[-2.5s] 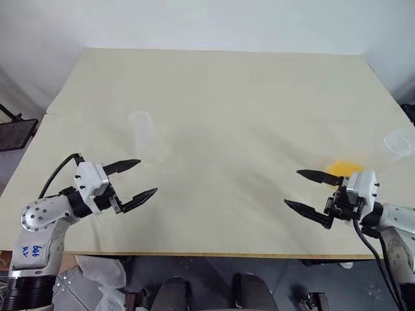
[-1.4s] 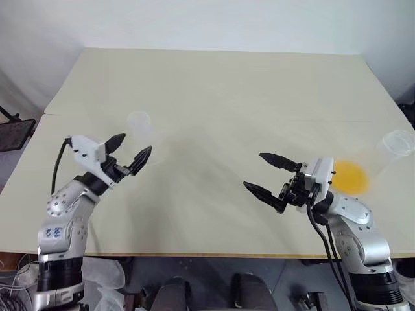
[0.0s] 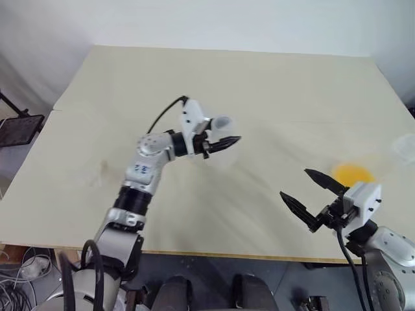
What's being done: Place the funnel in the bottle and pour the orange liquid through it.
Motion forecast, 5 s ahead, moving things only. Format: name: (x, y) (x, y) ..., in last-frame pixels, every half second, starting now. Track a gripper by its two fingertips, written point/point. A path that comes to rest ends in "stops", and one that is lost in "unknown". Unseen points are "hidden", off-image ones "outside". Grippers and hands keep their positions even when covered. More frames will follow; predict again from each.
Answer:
translucent plastic bottle: (219, 144) (232, 146) (231, 147) stops
clear funnel: (84, 172) (84, 172) (84, 172) (84, 172) (84, 172) (84, 172) (84, 172) (84, 172) (88, 172) (88, 172) (114, 154)
left gripper: (224, 121)/(241, 137) (237, 121)/(251, 143) (237, 122)/(248, 148) (186, 135)/(201, 158) (111, 159)/(137, 176) (51, 194)/(87, 196) (71, 161)/(102, 162) (77, 168)/(108, 169) (80, 175)/(110, 173) (82, 174)/(102, 170) (116, 153)/(120, 152)
right gripper: (304, 170)/(279, 192) (306, 165)/(280, 188) (303, 160)/(276, 183) (277, 157)/(257, 185) (244, 157)/(233, 191) (227, 159)/(220, 194) (231, 158)/(222, 192) (236, 157)/(225, 190) (237, 159)/(226, 191) (238, 161)/(227, 193) (251, 161)/(236, 191)

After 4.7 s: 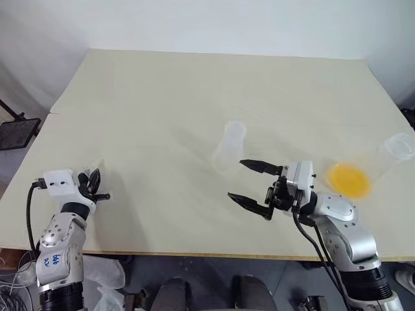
clear funnel: (88, 172) (140, 138) (205, 96) (233, 117) (238, 122) (239, 122) (237, 122) stops
large clear conical flask: (369, 165) (369, 165) (369, 165) (369, 165) (369, 165) (369, 165) (369, 165) (369, 165) (369, 164) (367, 163) (353, 155)
left gripper: (82, 172)/(98, 168) (143, 137)/(146, 138) (210, 97)/(211, 101) (230, 118)/(231, 121) (239, 109)/(237, 130) (237, 106)/(234, 140) (220, 119)/(221, 151) (204, 133)/(208, 162) (201, 137)/(207, 166) stops
right gripper: (239, 161)/(228, 193) (261, 162)/(244, 190) (288, 162)/(265, 187) (288, 166)/(262, 189) (287, 165)/(260, 188) (306, 163)/(277, 183) (354, 161)/(321, 171) (403, 160)/(365, 159) (414, 149)/(375, 146) (409, 139)/(371, 136) (392, 133)/(358, 132)

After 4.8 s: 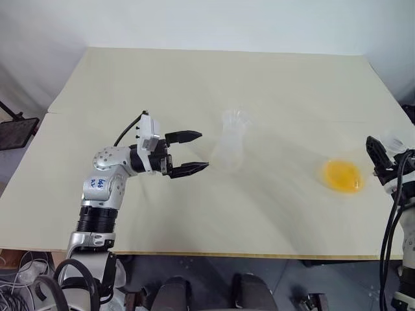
large clear conical flask: (363, 161) (335, 144) (305, 124) (275, 105) (278, 85) (276, 76) (274, 78) (276, 74) (278, 71) (278, 70) (279, 67)
left gripper: (202, 134)/(209, 164) (201, 137)/(209, 165) (200, 138)/(210, 166) (198, 139)/(211, 166) (197, 137)/(211, 163) (195, 135)/(209, 161) (194, 136)/(209, 161) (194, 137)/(209, 162) (195, 136)/(211, 161) (195, 135)/(211, 161) (196, 128)/(213, 154)
right gripper: (405, 139)/(369, 136) (363, 120)/(332, 125) (314, 99)/(290, 113) (265, 78)/(247, 101) (255, 73)/(245, 99) (244, 77)/(240, 104) (241, 83)/(239, 108) (241, 80)/(240, 105) (243, 79)/(242, 104) stops

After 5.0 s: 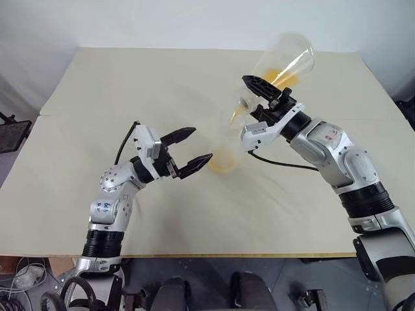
large clear conical flask: (279, 67) (280, 66) (281, 65) (282, 63) (283, 61) (283, 60) (283, 59) (283, 58) (282, 58) (279, 59) (277, 62)
left gripper: (196, 128)/(213, 154) (198, 127)/(215, 152) (201, 125)/(218, 151) (202, 124)/(219, 150) stops

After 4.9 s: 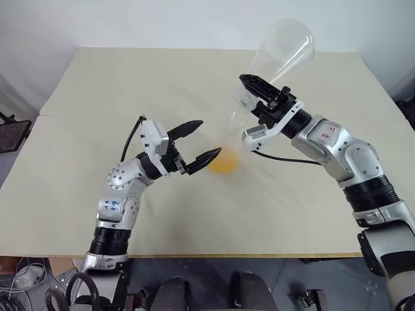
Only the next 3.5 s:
large clear conical flask: (279, 59) (271, 74) (311, 98) (351, 123) (371, 150) (370, 155) stops
left gripper: (203, 121)/(222, 148) (204, 121)/(222, 148) (204, 123)/(221, 150) (204, 125)/(221, 152) (204, 126)/(220, 153) (201, 125)/(217, 153) (188, 129)/(204, 156) (159, 147)/(172, 174)
right gripper: (239, 76)/(241, 100) (237, 83)/(237, 108) (305, 93)/(295, 108) (374, 104)/(352, 109) (411, 126)/(378, 125) (414, 122)/(381, 119) (394, 100)/(384, 101) (309, 137)/(292, 170)

